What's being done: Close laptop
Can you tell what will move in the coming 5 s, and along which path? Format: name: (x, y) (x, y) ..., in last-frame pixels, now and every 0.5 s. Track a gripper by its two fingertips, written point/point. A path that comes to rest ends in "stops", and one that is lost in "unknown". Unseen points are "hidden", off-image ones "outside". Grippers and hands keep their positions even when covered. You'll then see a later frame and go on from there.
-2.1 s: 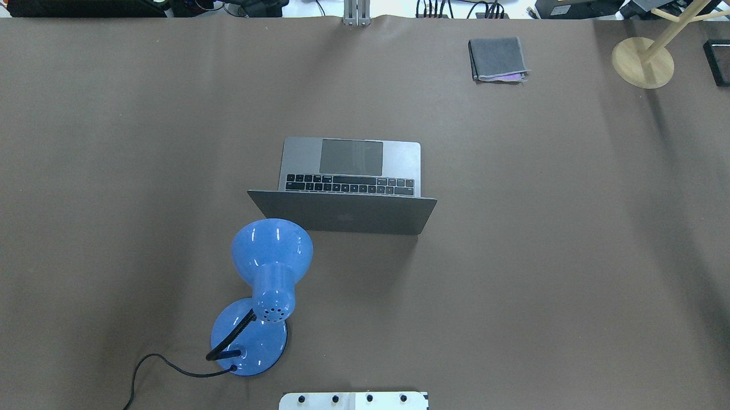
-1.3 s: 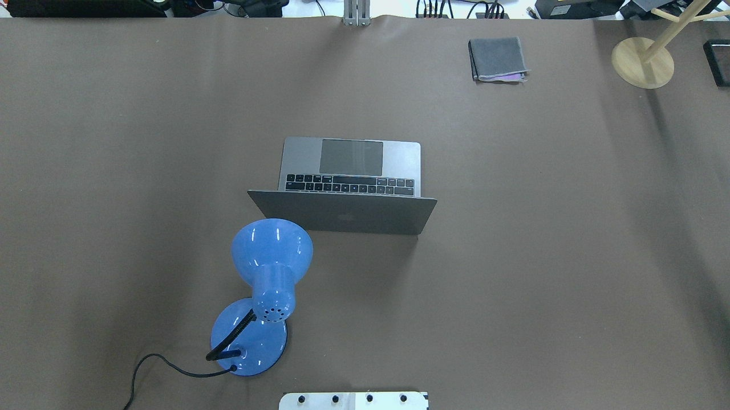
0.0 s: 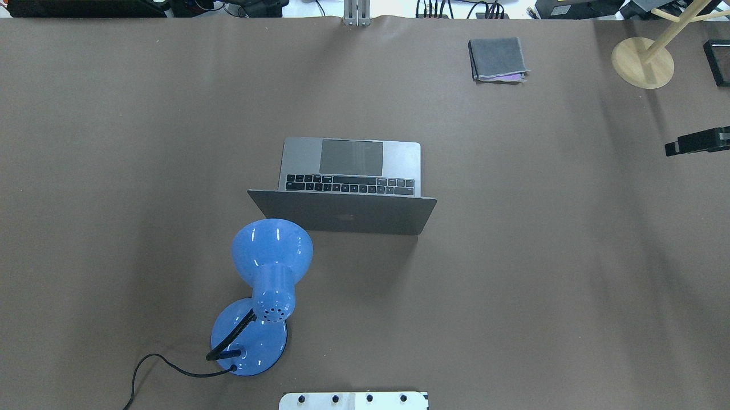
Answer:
robot's left gripper: outside (16, 95)/(47, 105) (110, 152)/(133, 152) (185, 188)/(185, 188) (226, 209)/(226, 209) (241, 209)/(241, 209) (253, 206)/(253, 206) (260, 208)/(260, 208) (263, 206)/(263, 206) (268, 196)/(268, 196) (270, 171)/(270, 171)
robot's right gripper: (671, 149)/(712, 144) (605, 170)/(640, 175) (565, 221)/(576, 225) (527, 251)/(527, 251) (450, 259)/(450, 259) (418, 266)/(418, 266) (416, 230)/(416, 230) (420, 217)/(420, 217) (418, 202)/(418, 202) (424, 187)/(424, 187) (424, 175)/(424, 175)

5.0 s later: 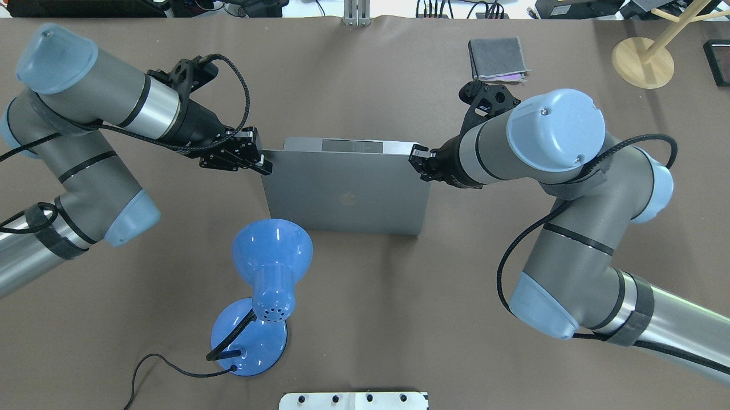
robot's left gripper: (270, 171)/(270, 171) (275, 144)/(275, 144) (282, 129)/(282, 129) (289, 133)/(289, 133) (292, 146)/(292, 146) (293, 155)/(293, 155) (297, 144)/(297, 144) (253, 117)/(253, 117) (143, 94)/(156, 95) outside/(34, 102) outside
robot's right gripper: (424, 175)/(424, 175) (421, 165)/(421, 165) (419, 161)/(419, 161) (415, 158)/(415, 158) (414, 156)/(414, 156) (414, 156)/(414, 156) (415, 148)/(415, 148) (454, 129)/(454, 129) (519, 122)/(537, 127) (652, 157)/(697, 155) outside

